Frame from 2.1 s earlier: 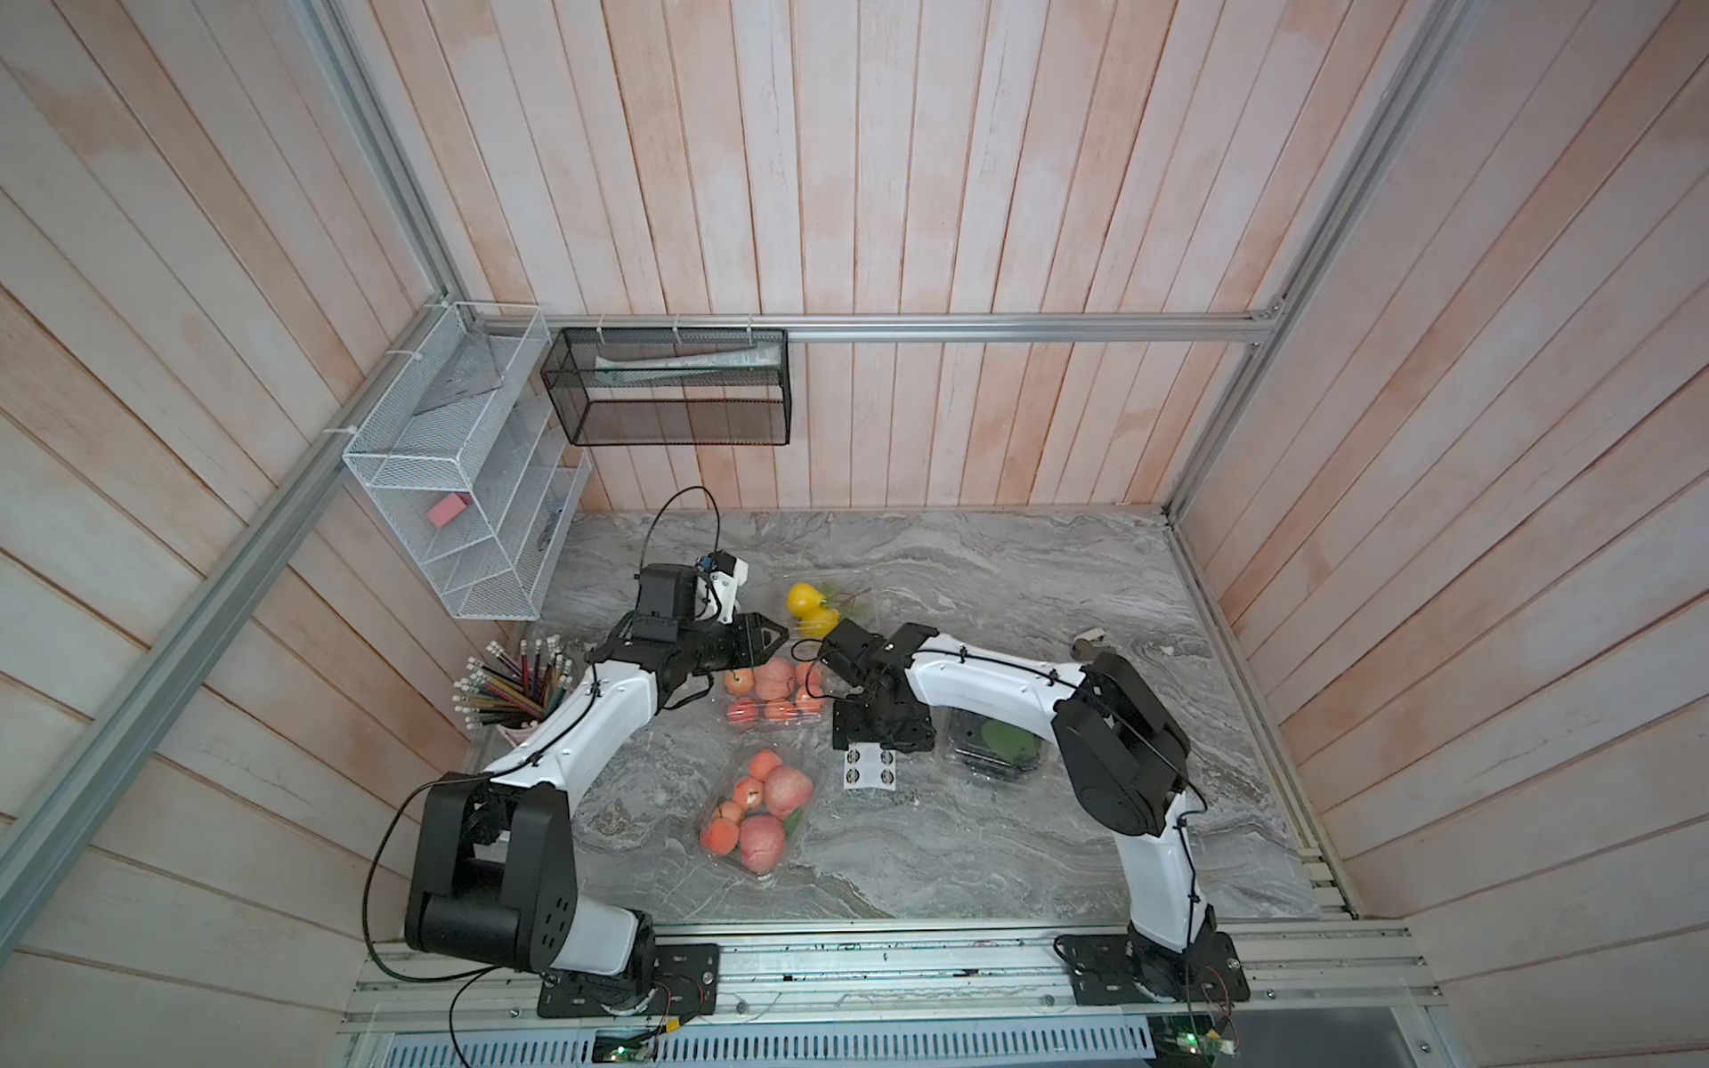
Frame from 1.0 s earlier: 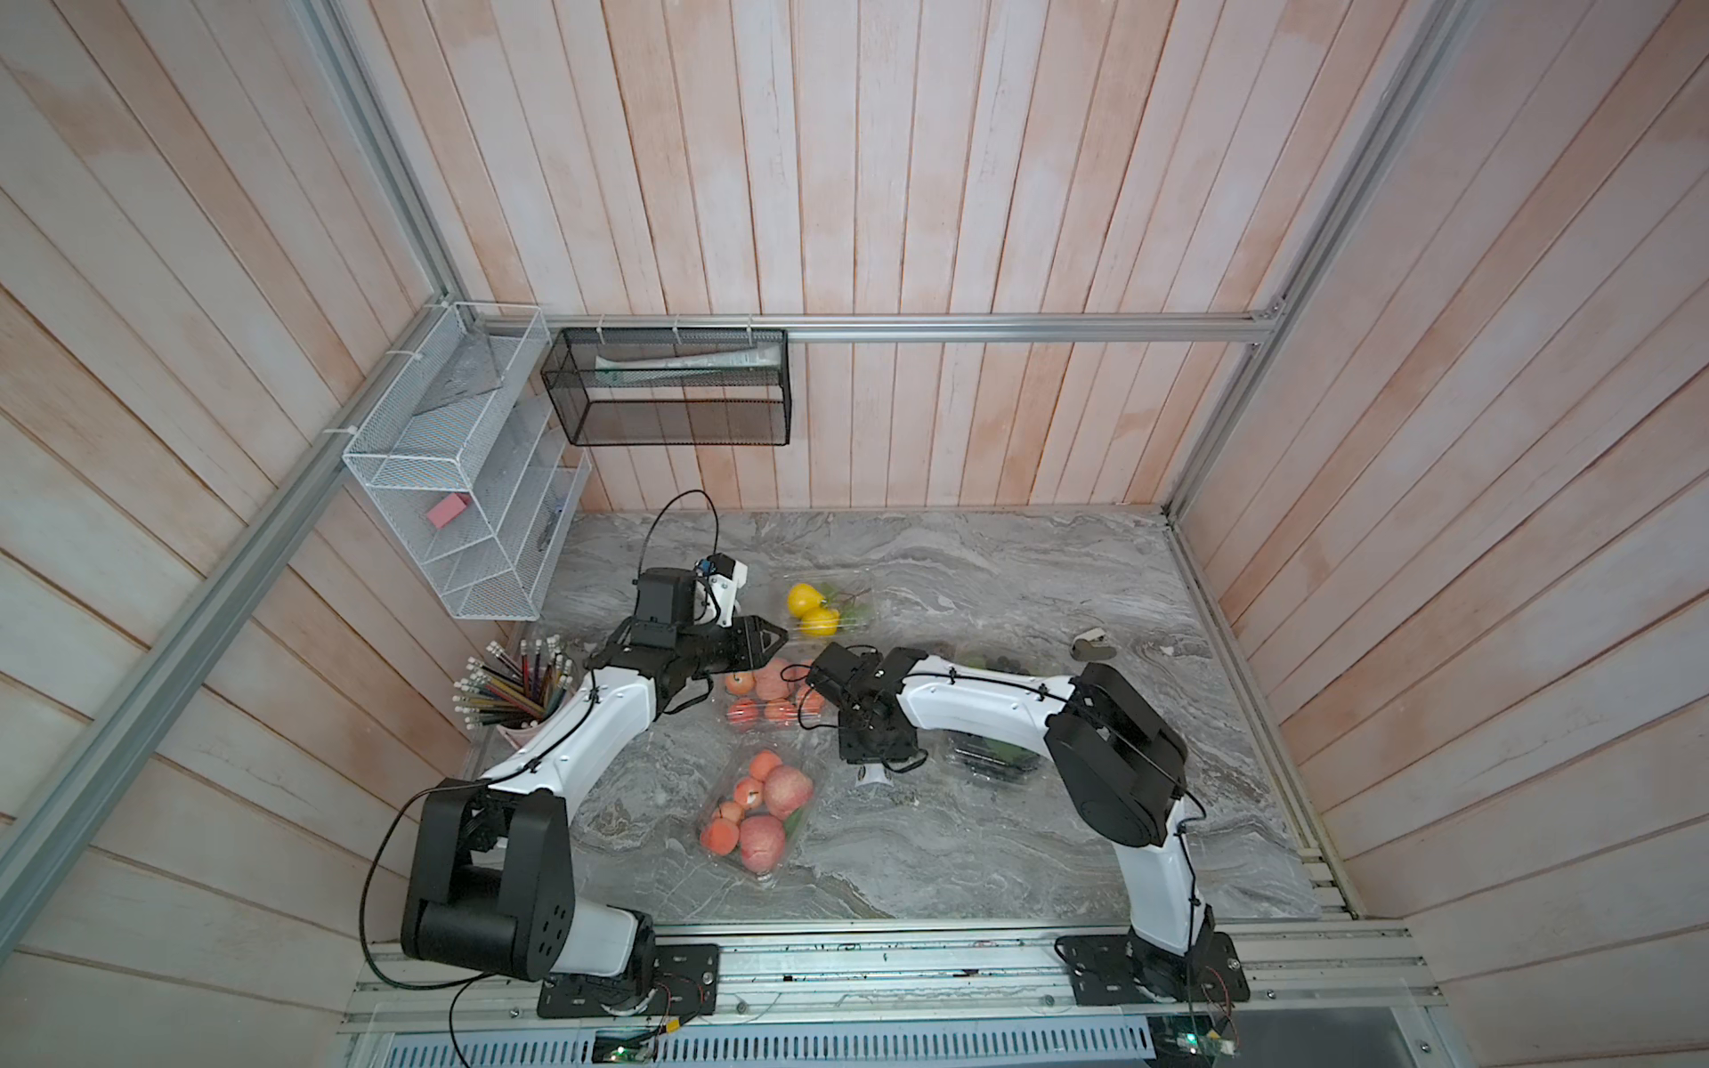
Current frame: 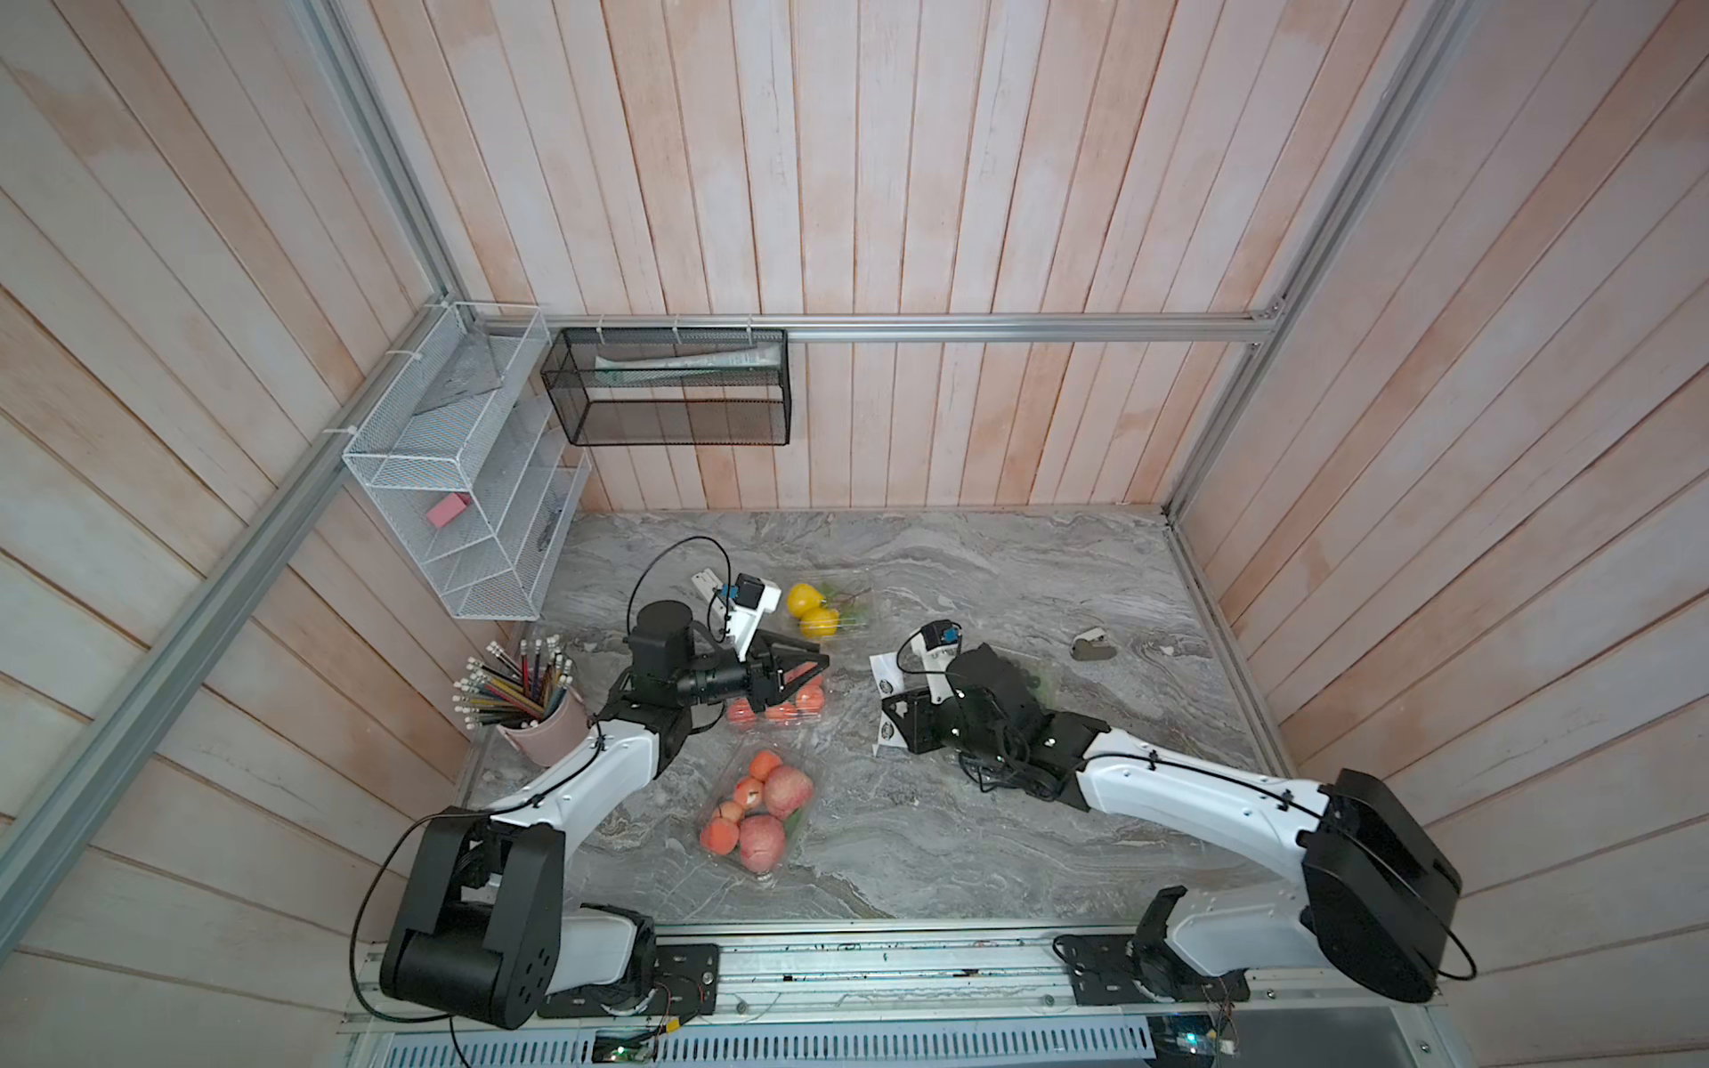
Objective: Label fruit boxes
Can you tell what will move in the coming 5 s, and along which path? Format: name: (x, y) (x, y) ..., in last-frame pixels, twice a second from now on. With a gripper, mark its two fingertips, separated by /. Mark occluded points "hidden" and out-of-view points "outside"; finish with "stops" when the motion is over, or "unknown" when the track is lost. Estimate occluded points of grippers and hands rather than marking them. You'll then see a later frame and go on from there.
small round label sticker: hidden hidden hidden hidden (908, 676) (912, 684) (918, 691) (925, 698) stops
robot's left gripper: (819, 649)/(828, 661) (864, 676)/(865, 703) (875, 688)/(874, 708) (875, 695)/(875, 699) (874, 704)/(874, 704) (875, 719)/(875, 719) (877, 722)/(877, 722) (884, 729)/(884, 729) stops
robot's right gripper: (884, 704)/(895, 701) (887, 692)/(894, 683) (878, 702)/(883, 692) (875, 706)/(879, 697) (901, 709)/(916, 677) (909, 731)/(918, 691) (899, 721)/(900, 708) (899, 712)/(899, 712) (907, 728)/(907, 713) stops

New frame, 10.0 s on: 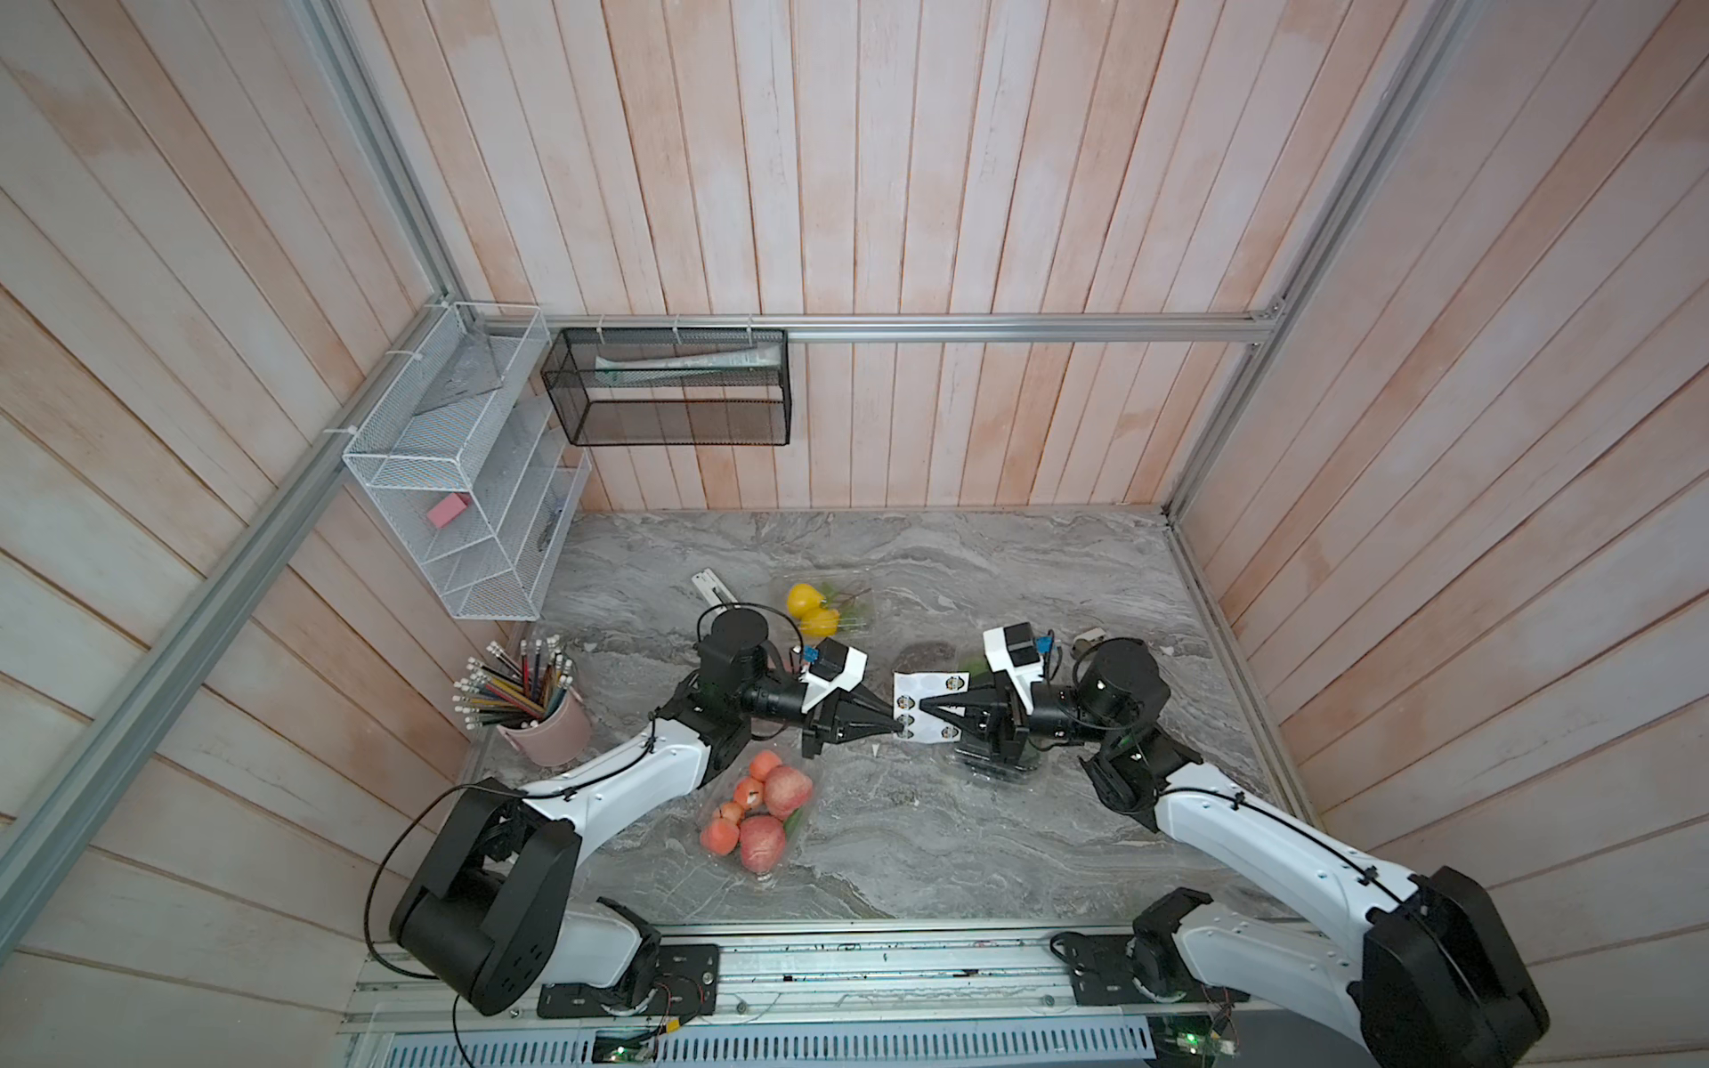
white sticker sheet: (932, 708) (930, 710) (930, 701) (932, 687) (929, 677) (923, 667) (922, 668) (924, 670) (926, 668) (917, 672) (912, 681)
small round label sticker: (953, 684) (951, 686) (953, 679) (955, 669) (951, 661) (937, 649) (935, 651) hidden hidden hidden (949, 664)
robot's left gripper: (904, 719)/(903, 727) (906, 725)/(906, 725) (908, 726)/(908, 726) (906, 699)/(906, 699) (905, 690)/(905, 690) (905, 698)/(905, 698) (904, 696)/(904, 696) (903, 689)/(903, 689) (903, 688)/(903, 688) (891, 670)/(891, 670) (910, 712)/(910, 712)
robot's right gripper: (921, 702)/(921, 702) (920, 706)/(920, 706) (921, 713)/(921, 701) (967, 696)/(978, 672) (927, 712)/(935, 689) (915, 701)/(922, 678) (910, 706)/(914, 689) (912, 706)/(914, 697) (922, 698)/(927, 685) (929, 693)/(931, 683) (960, 672)/(963, 665)

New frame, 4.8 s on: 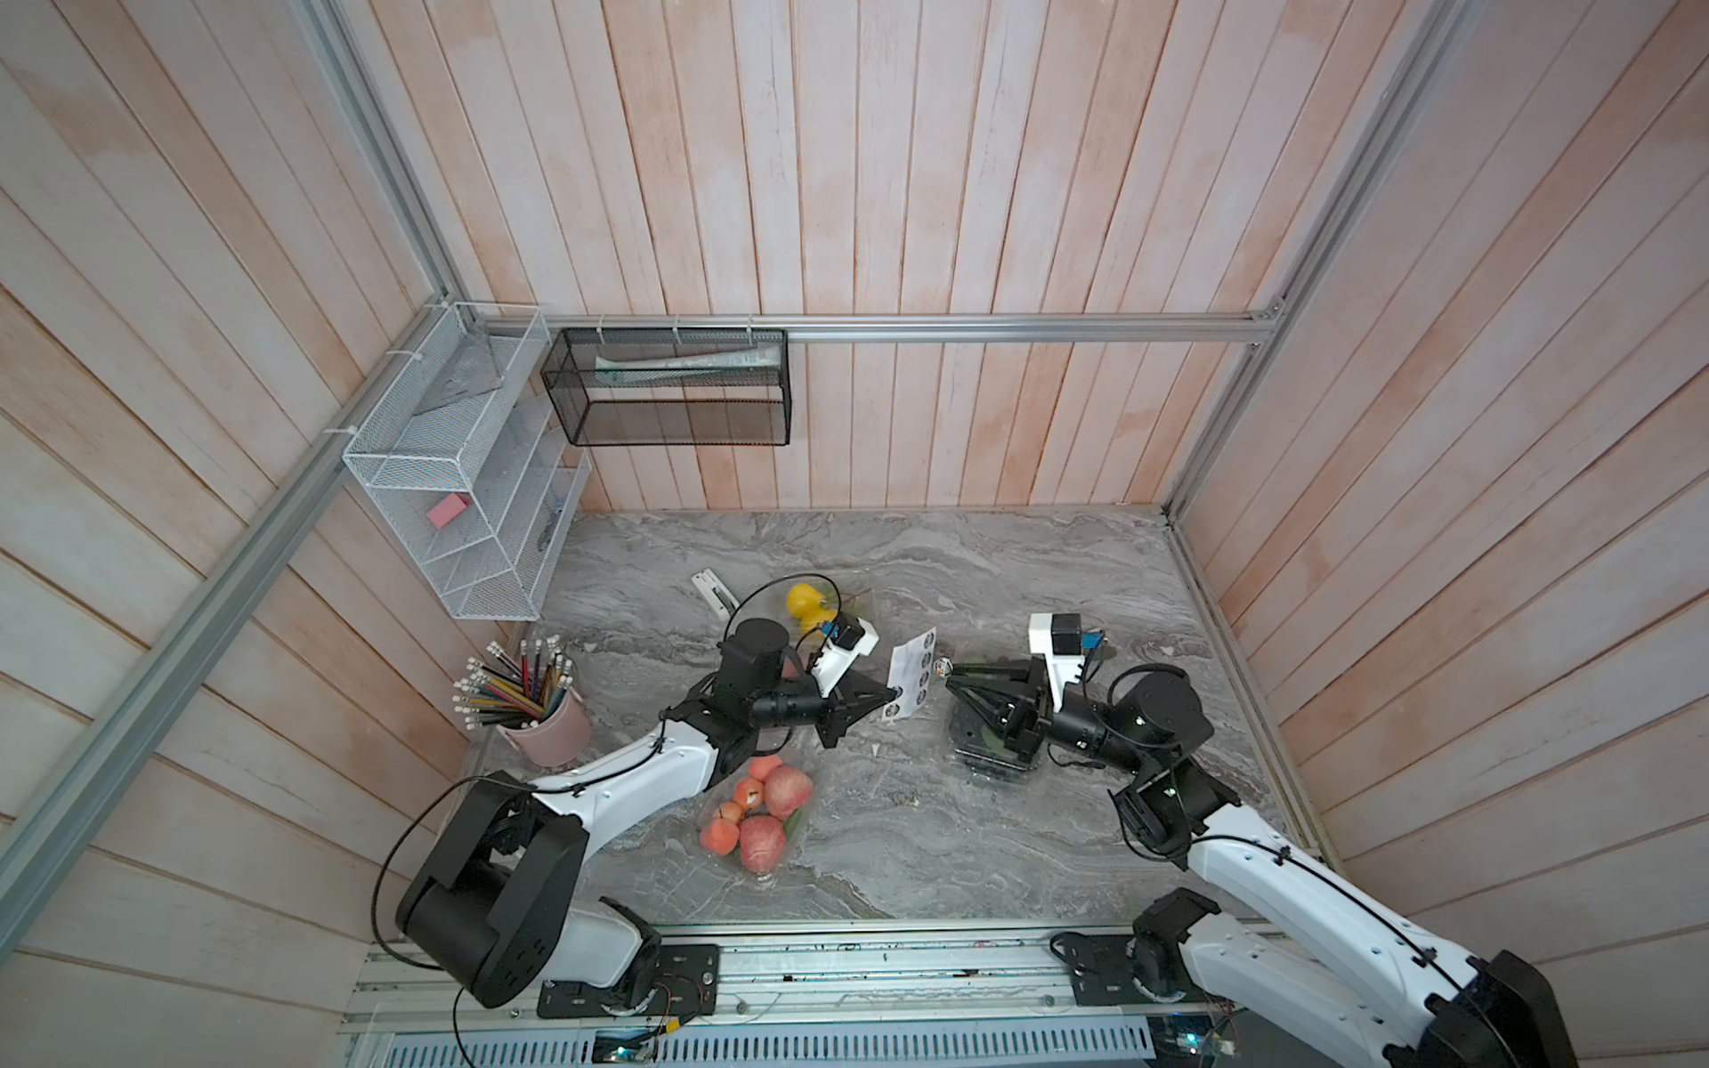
small round label sticker: (943, 665) (955, 662) (953, 667) (950, 672) (909, 668) (838, 625) (832, 580) (825, 584) (824, 594) stops
robot's left gripper: (895, 695)/(895, 695) (908, 702)/(908, 702) (903, 710)/(903, 710) (886, 682)/(898, 686) (845, 634)/(860, 637) (752, 616)/(763, 614) (770, 586)/(776, 585) (783, 580)/(787, 579) (800, 594)/(804, 593) (813, 590)/(816, 590) (821, 591)/(824, 590)
robot's right gripper: (949, 679)/(952, 670) (963, 671)/(966, 666) (963, 676)/(965, 672) (963, 678)/(966, 674) (924, 673)/(927, 672) (839, 632)/(841, 633) (838, 573)/(840, 573) (826, 584)/(826, 584) (825, 595)/(825, 595) stops

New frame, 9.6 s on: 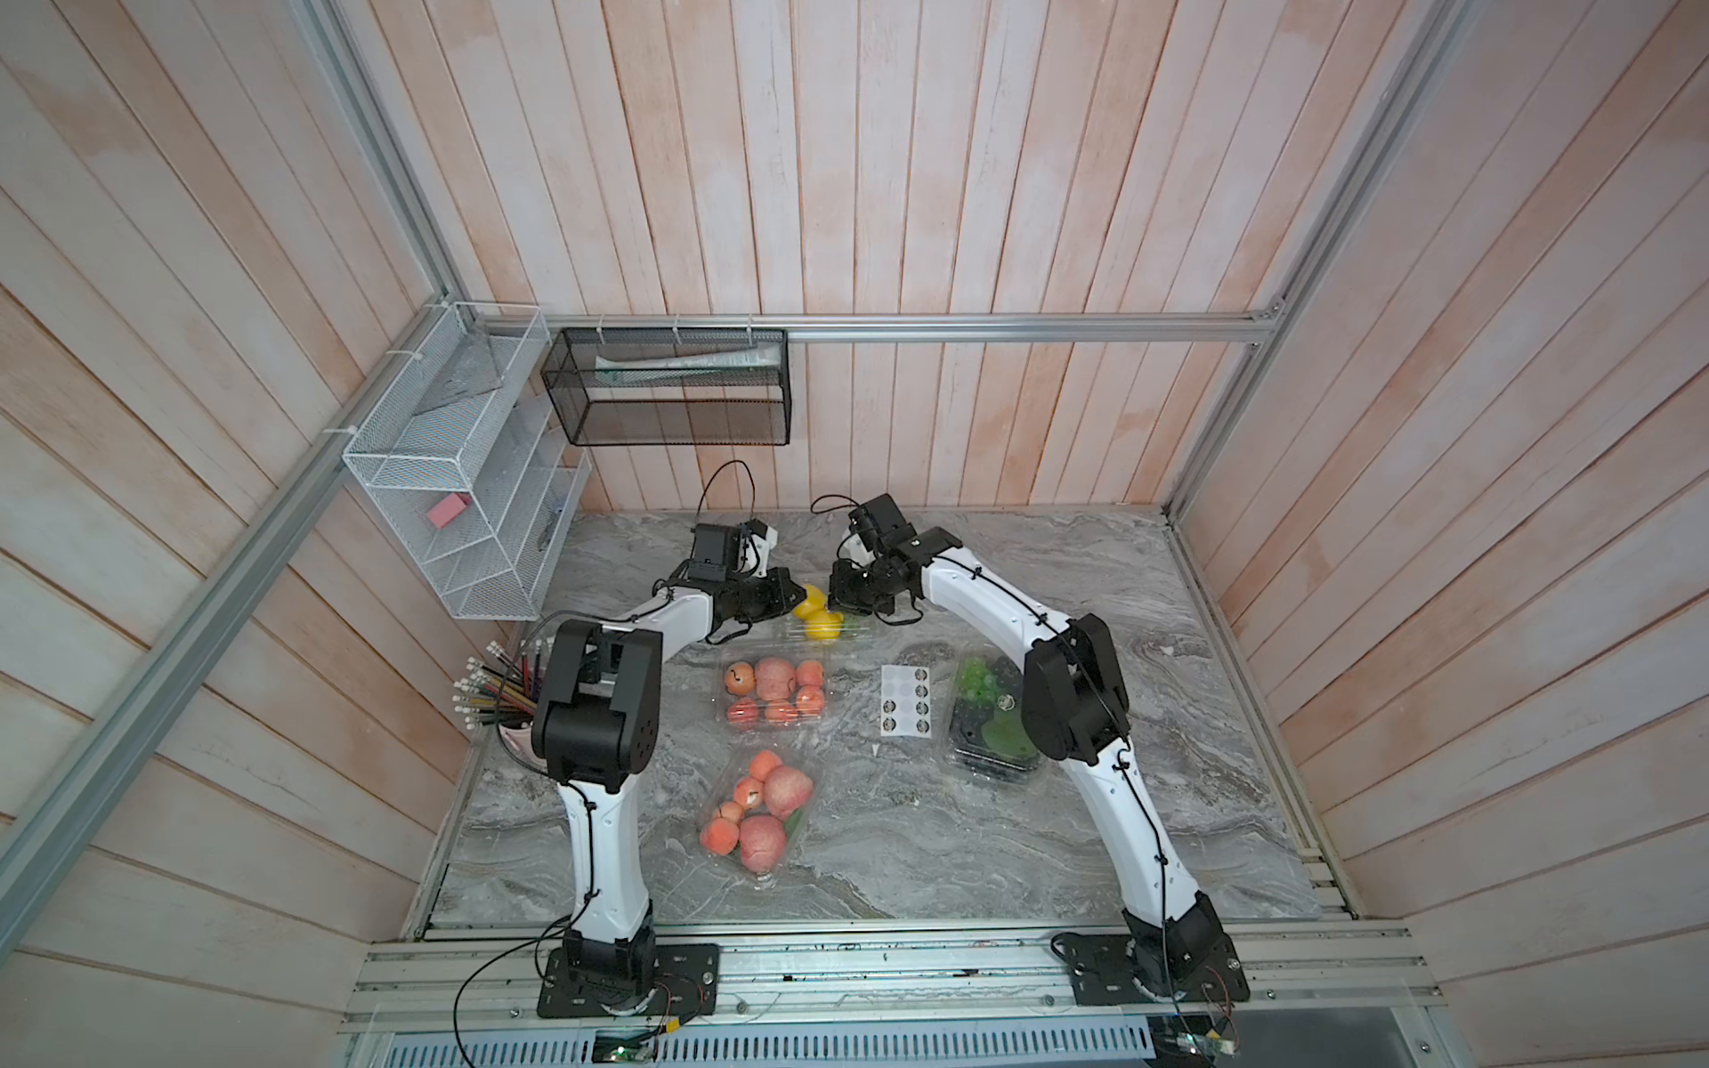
robot's right gripper: (828, 607)/(828, 607) (834, 602)/(834, 602) (824, 599)/(824, 599) (828, 609)/(828, 609) (838, 609)/(838, 609) (825, 595)/(825, 595) (834, 611)/(834, 611) (877, 619)/(883, 619) (876, 691)/(922, 693) (875, 698)/(923, 699) (881, 705)/(924, 706)

